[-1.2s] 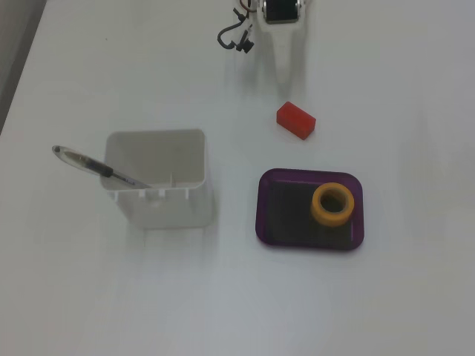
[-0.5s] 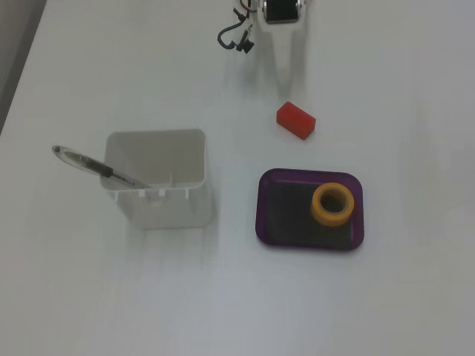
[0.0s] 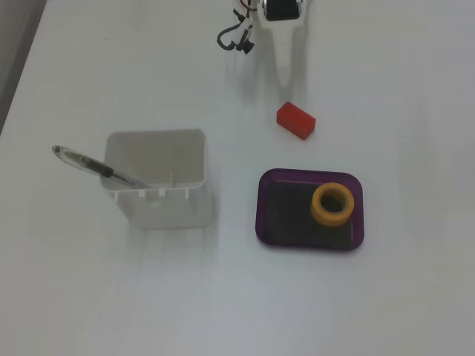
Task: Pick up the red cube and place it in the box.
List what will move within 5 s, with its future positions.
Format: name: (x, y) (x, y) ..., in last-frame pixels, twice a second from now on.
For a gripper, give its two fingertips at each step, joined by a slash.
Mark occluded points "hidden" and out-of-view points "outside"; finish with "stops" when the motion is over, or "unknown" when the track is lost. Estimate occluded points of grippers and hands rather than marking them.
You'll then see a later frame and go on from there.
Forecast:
red cube: (296, 120) (296, 120) (296, 120) (296, 120) (297, 120) (303, 118) (312, 122) (315, 155) (290, 180) (284, 194) (284, 205)
gripper: (283, 77)/(283, 77) (286, 71)/(285, 73) (304, 96)/(295, 111) (299, 103)/(286, 124) (299, 113)/(294, 122) (302, 112)/(300, 116) (310, 127)/(310, 130) (312, 156)/(312, 160) (294, 184)/(294, 188) (283, 184)/(283, 188) (282, 178)/(280, 194)

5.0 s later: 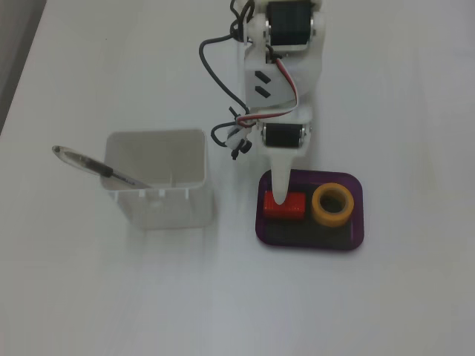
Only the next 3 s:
gripper: (282, 178)/(280, 194) (285, 94)/(286, 107) (279, 67)/(279, 75) (276, 82)/(276, 87) (276, 78)/(276, 79) stops

